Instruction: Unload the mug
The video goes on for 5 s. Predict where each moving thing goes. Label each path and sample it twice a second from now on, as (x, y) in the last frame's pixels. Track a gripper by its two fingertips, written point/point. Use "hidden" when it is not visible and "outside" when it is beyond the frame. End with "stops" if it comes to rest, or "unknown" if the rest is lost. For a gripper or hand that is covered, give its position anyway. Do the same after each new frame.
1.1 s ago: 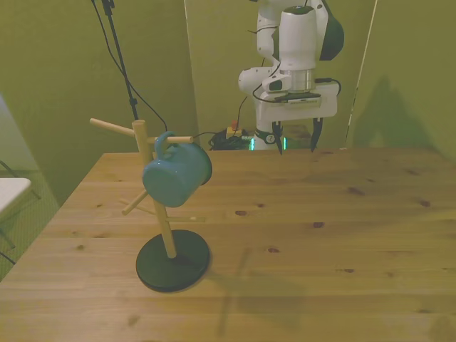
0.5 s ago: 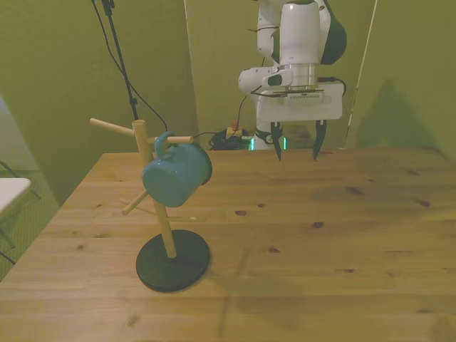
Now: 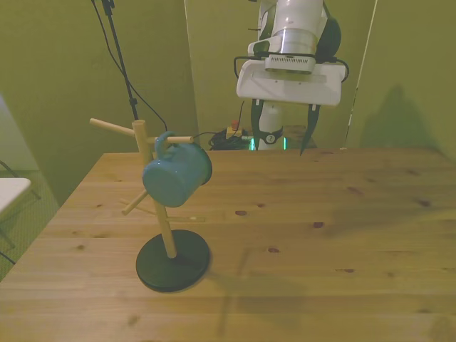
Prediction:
blue enamel mug: (177, 172) (177, 172) (177, 172) (177, 172) (177, 172) (177, 172) (177, 172) (177, 172) (176, 172) (178, 173) (189, 164)
gripper: (265, 149)/(305, 153) (252, 145)/(296, 150) (230, 146)/(274, 154) (209, 149)/(253, 159) (198, 155)/(240, 166) (184, 170)/(225, 182) (179, 176)/(219, 189) (184, 178)/(212, 187) (195, 182)/(209, 187) (204, 184)/(204, 184) (217, 175)/(217, 175)

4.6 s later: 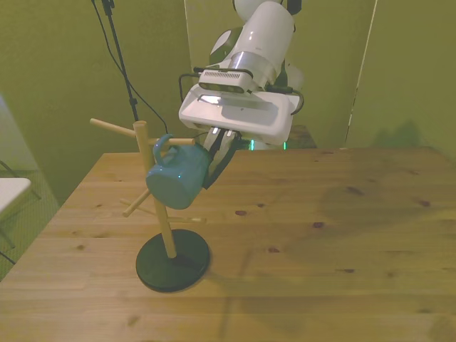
blue enamel mug: (179, 173) (192, 162) (205, 151) (243, 164) (301, 192) (283, 190) (265, 189) (257, 191) (258, 196) (258, 200) (258, 200)
gripper: (205, 183)/(205, 184) (219, 170)/(219, 170) (230, 157)/(230, 157) (248, 155)/(248, 155) (320, 188)/(320, 188) (300, 168)/(300, 168) (280, 183)/(280, 183) (274, 195)/(274, 195) (275, 201)/(275, 201) (275, 202)/(275, 202) (274, 198)/(277, 198)

